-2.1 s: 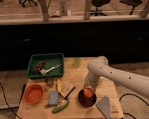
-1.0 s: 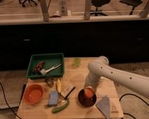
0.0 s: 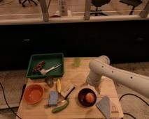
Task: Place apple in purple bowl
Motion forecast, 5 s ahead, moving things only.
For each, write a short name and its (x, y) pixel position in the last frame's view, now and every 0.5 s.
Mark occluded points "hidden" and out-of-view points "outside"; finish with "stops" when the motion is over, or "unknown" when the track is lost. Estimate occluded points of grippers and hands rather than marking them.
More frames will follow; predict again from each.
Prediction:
red apple: (90, 98) (86, 100) stops

